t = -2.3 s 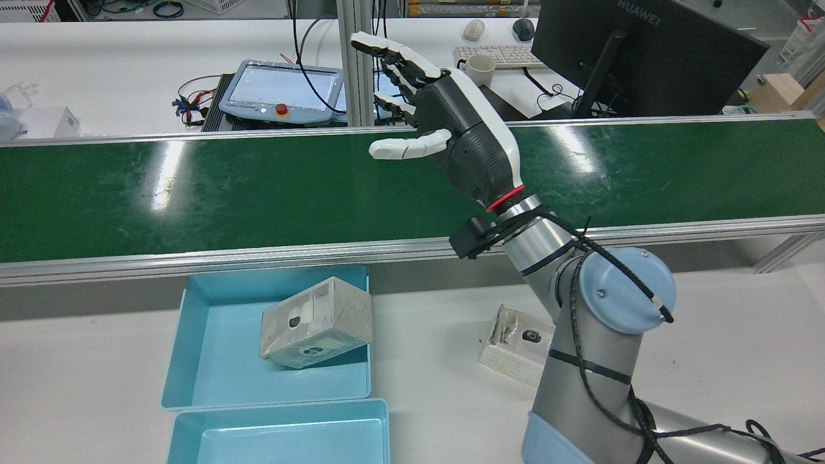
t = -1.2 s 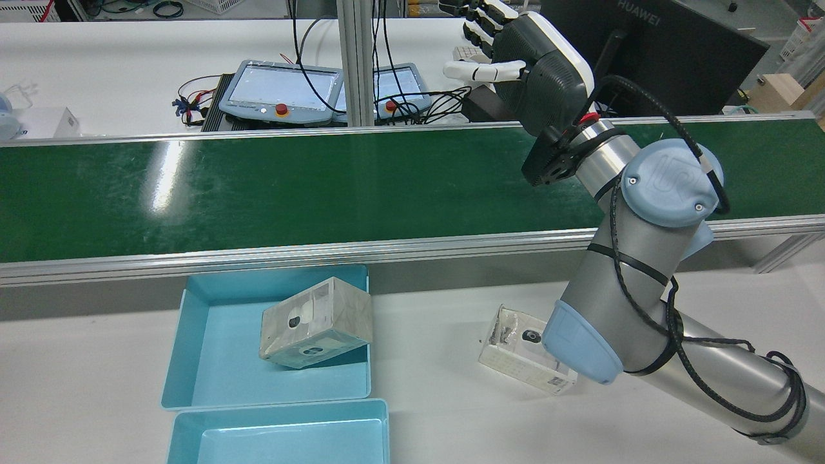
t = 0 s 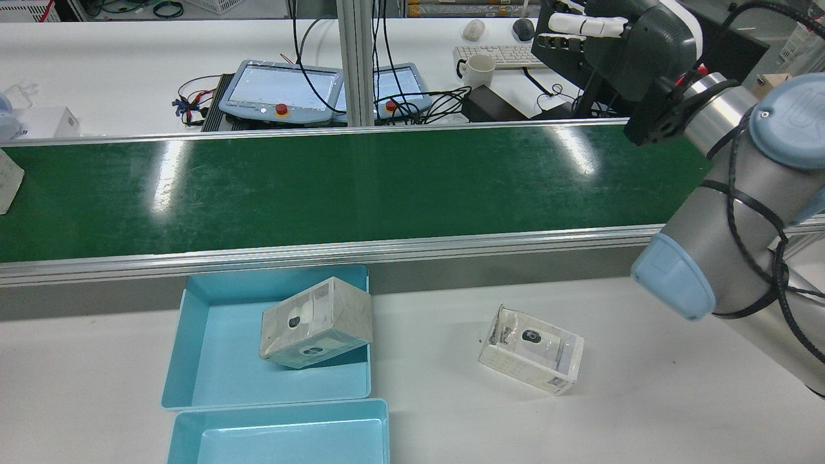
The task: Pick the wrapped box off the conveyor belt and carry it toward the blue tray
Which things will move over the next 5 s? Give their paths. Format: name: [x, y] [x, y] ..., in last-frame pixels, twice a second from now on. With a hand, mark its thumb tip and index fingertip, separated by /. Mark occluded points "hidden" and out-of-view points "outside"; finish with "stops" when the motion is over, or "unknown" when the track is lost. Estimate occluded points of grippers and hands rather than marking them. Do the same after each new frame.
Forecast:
white plastic-wrapped box: [5, 178] [13, 169] [21, 161] [33, 155] [51, 153] [70, 152] [92, 150] [117, 149] [143, 148] [167, 147] [190, 146]
black and white robot hand: [550, 22]/[544, 0] [567, 27]/[555, 0] [584, 32]/[567, 0] [624, 33]/[592, 0] [686, 22]/[639, 0] [722, 10]/[681, 0] [728, 12]/[687, 0] [695, 25]/[651, 0] [639, 45]/[598, 6] [597, 73]/[564, 18] [617, 73]/[578, 15]

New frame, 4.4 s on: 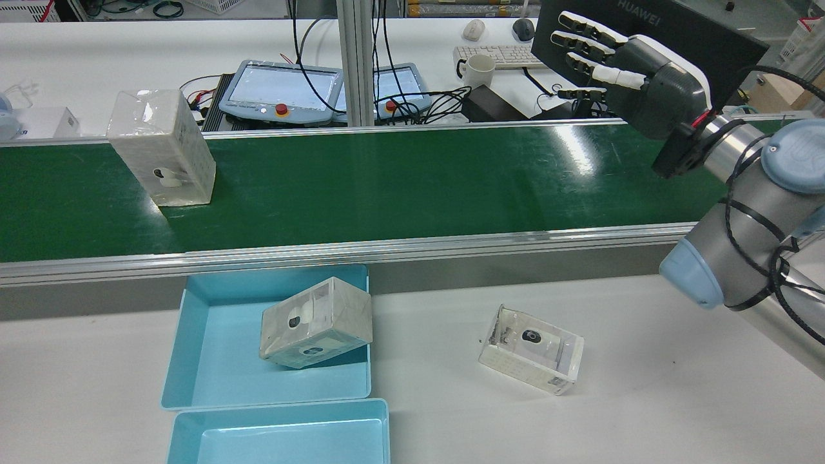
white plastic-wrapped box: [162, 147] [185, 146] [209, 145] [234, 144] [259, 143] [282, 142] [307, 141] [332, 140] [355, 139] [378, 139] [401, 138]
black and white robot hand: [593, 73]/[561, 18] [613, 73]/[575, 16] [630, 73]/[587, 14] [632, 73]/[589, 13] [633, 75]/[591, 13] [656, 57]/[599, 4] [657, 51]/[606, 0] [639, 59]/[604, 0] [626, 64]/[596, 0] [595, 75]/[573, 1] [535, 102]/[521, 20]

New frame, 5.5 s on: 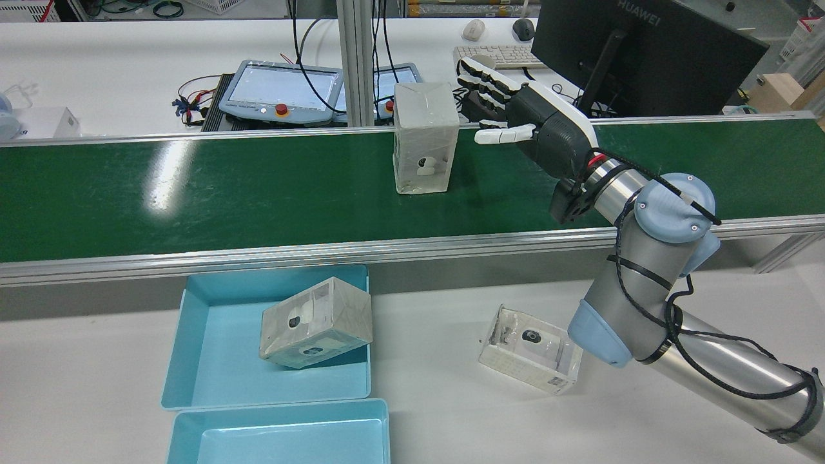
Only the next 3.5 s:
white plastic-wrapped box: [425, 137] [437, 136] [459, 144] [462, 128] [392, 200] [331, 304] [274, 365] [228, 406]
black and white robot hand: [476, 137]/[460, 62] [459, 143]/[454, 81] [468, 123]/[460, 85] [478, 80]/[464, 50] [409, 156]/[382, 113] [344, 278]/[307, 218] [307, 342]/[275, 239] [281, 380]/[255, 238]

